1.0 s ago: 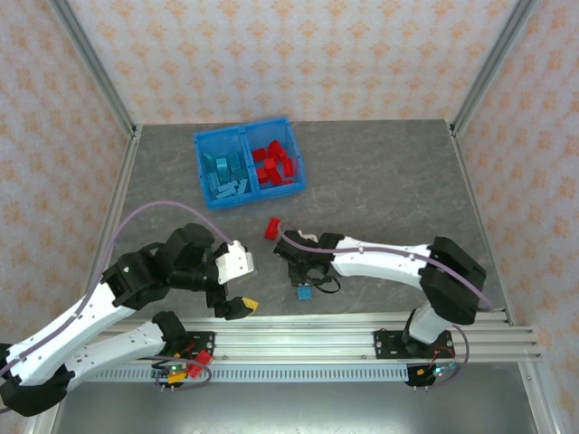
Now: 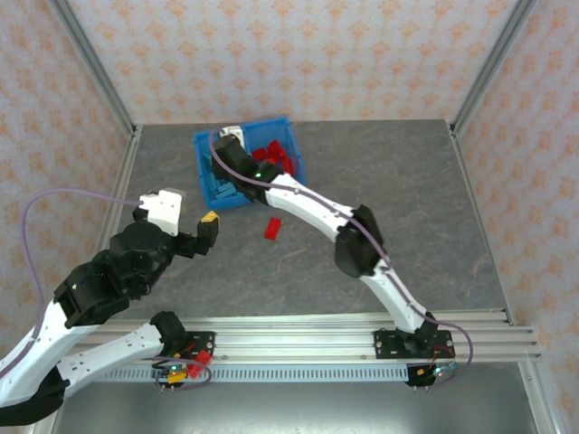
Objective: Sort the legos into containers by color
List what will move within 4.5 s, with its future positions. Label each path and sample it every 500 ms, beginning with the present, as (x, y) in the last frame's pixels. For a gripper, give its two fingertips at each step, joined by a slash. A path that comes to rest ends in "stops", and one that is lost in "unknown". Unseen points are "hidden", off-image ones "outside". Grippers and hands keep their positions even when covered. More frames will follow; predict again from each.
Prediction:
red lego brick: (272, 228) (272, 228) (272, 228) hidden hidden (281, 132) (280, 145) (278, 154) stops
left gripper: (214, 214)/(150, 207) (222, 221)/(166, 209) (261, 223)/(230, 211) (283, 234)/(258, 223) (280, 233)/(266, 226) (284, 157)/(273, 152) (287, 143)/(272, 139) (278, 150)/(246, 145) (247, 179)/(195, 176) (223, 219)/(173, 215)
right gripper: (217, 168)/(229, 165) (232, 165)/(254, 159) (298, 163)/(302, 154) (336, 229)/(336, 217) (338, 245)/(338, 233) (339, 245)/(339, 233) (346, 246)/(348, 234) (369, 237)/(392, 237) (399, 217)/(447, 234) (404, 210)/(443, 224)

